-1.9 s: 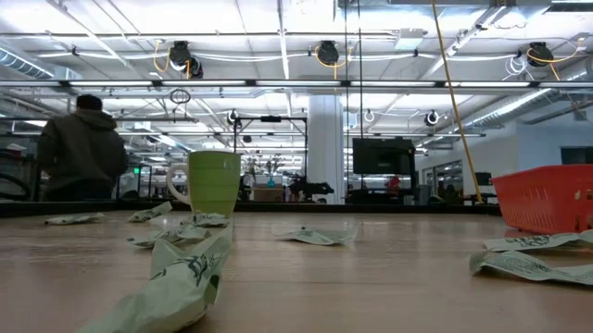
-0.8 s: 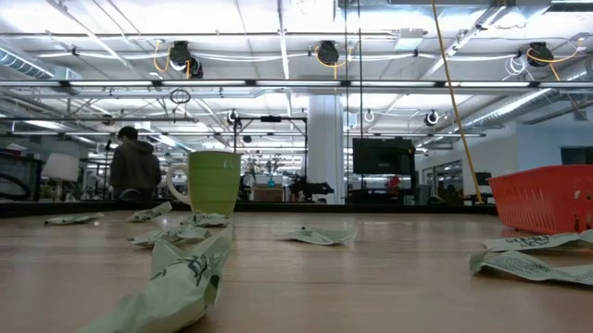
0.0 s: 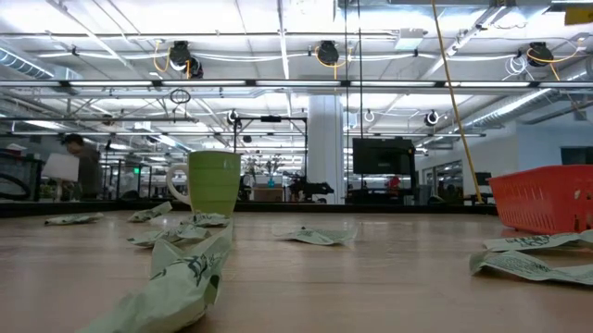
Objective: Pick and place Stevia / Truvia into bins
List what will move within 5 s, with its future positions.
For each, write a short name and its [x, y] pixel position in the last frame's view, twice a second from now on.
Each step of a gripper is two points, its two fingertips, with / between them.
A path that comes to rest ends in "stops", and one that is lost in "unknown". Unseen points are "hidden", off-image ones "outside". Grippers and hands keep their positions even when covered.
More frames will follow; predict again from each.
green sweetener packet: [73, 219] [73, 219] [73, 219] [73, 219] [73, 219] [73, 219] [73, 219] [73, 219] [76, 220] [98, 208] [182, 145]
robot's left gripper: outside outside outside outside outside outside [79, 89]/[87, 88] [77, 190]/[92, 187] [63, 223]/[81, 221] [90, 225]/[107, 219] [91, 231]/[92, 231]
robot's right gripper: outside outside outside [583, 170]/[583, 170] [546, 182]/[547, 184] [402, 72]/[400, 84] [340, 11]/[340, 25] [339, 25]/[341, 37] [339, 28]/[341, 40] [339, 31]/[342, 44] [341, 37]/[344, 49]

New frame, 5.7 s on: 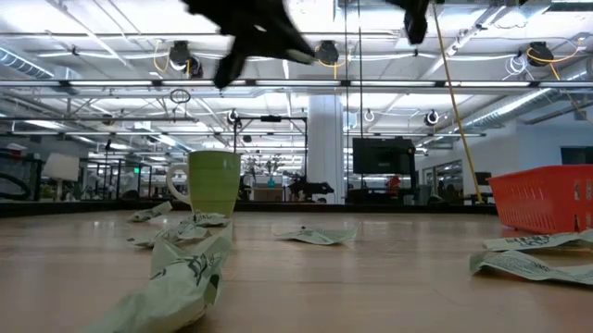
green sweetener packet: [300, 56] [497, 75] hidden hidden hidden hidden hidden hidden hidden hidden hidden
green sweetener packet: [151, 213] [151, 213] [151, 213] [151, 213] [151, 213] [151, 213] [150, 213] [150, 213] [257, 115] [458, 36] [574, 104]
robot's left gripper: [311, 65]/[312, 63] [499, 73]/[505, 66] [571, 129]/[580, 123] [505, 101]/[533, 75] [236, 77]/[245, 73] [114, 105]/[120, 106] [143, 189]/[151, 191] [144, 223]/[148, 223] [256, 110]/[257, 109] [478, 32]/[481, 29] [562, 152]/[579, 138]
robot's right gripper: outside outside [521, 66]/[518, 77] [514, 64]/[512, 75] [514, 101]/[511, 112] [464, 28]/[459, 43] [370, 32]/[370, 37] [355, 76]/[357, 81] [407, 79]/[408, 85] [560, 95]/[554, 99] [568, 108]/[566, 109]

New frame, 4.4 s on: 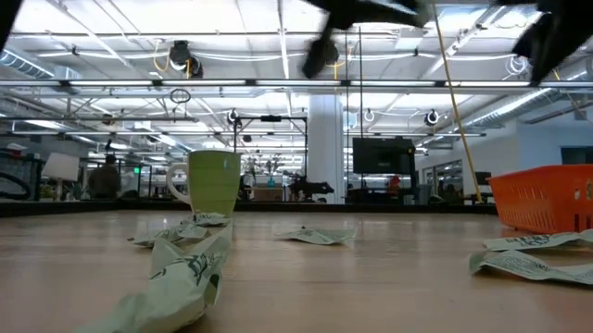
green sweetener packet: [420, 14] [574, 104] hidden hidden hidden hidden hidden hidden hidden hidden hidden
green sweetener packet: hidden hidden hidden hidden hidden hidden hidden [33, 111] [557, 46] hidden hidden
robot's left gripper: [422, 27]/[422, 26] [573, 133]/[581, 126] [533, 108]/[561, 82] outside outside outside outside outside [519, 11]/[521, 9] [552, 141]/[555, 139] [528, 124]/[550, 109]
robot's right gripper: [540, 79]/[533, 86] [568, 108]/[565, 109] [563, 104]/[559, 106] [534, 85]/[531, 90] [523, 78]/[520, 84] [499, 45]/[496, 55] [486, 21]/[484, 33] [527, 18]/[520, 33] outside outside outside

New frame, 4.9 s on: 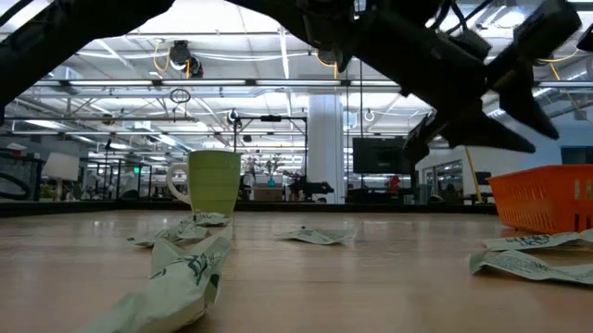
green sweetener packet: [209, 219] [209, 219] [209, 219] [210, 219] [220, 216] [283, 172] [405, 68] [514, 75] [567, 133] hidden hidden
robot's left gripper: [532, 148]/[553, 136] [361, 80]/[370, 72] [237, 139]/[236, 137] [215, 191]/[213, 193] [215, 225]/[216, 227] [279, 178]/[279, 178] [405, 3]/[405, 3] [556, 39]/[556, 39] [553, 134]/[560, 129] [589, 80]/outside [409, 23]/[411, 20]
robot's right gripper: outside outside/[586, 48] [536, 0]/[530, 16] outside/[527, 14] [511, 5]/[508, 19] [510, 4]/[508, 19] [517, 7]/[514, 21] outside outside outside outside

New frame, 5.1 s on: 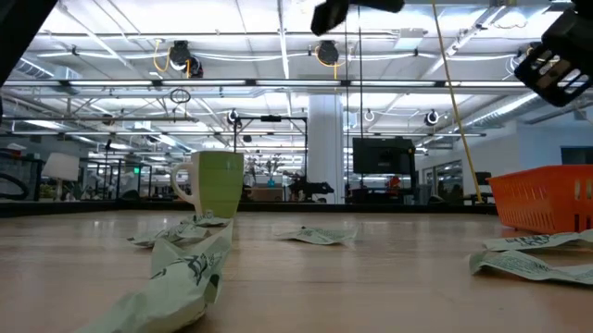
green sweetener packet: [537, 241] [537, 241] [537, 241] [537, 241] [537, 241] [537, 241] [537, 241] [537, 242] [537, 244] [512, 249] [498, 244]
red plastic basket: [547, 199] [547, 199] [547, 199] [547, 199] [547, 199] [547, 199] [547, 199] [547, 199] [549, 200] [560, 201] [571, 203]
robot's left gripper: [399, 15]/[400, 13] [377, 15]/[380, 10] [375, 17]/[377, 12] [372, 19]/[374, 14] [370, 21]/[373, 16] [368, 29]/[370, 25] [366, 34]/[369, 31] [340, 39]/[342, 35] outside outside outside
robot's right gripper: outside/[588, 41] outside outside outside outside outside outside outside/[526, 30] [590, 242]/[515, 238] [530, 288]/[476, 273] [517, 260]/[513, 260]

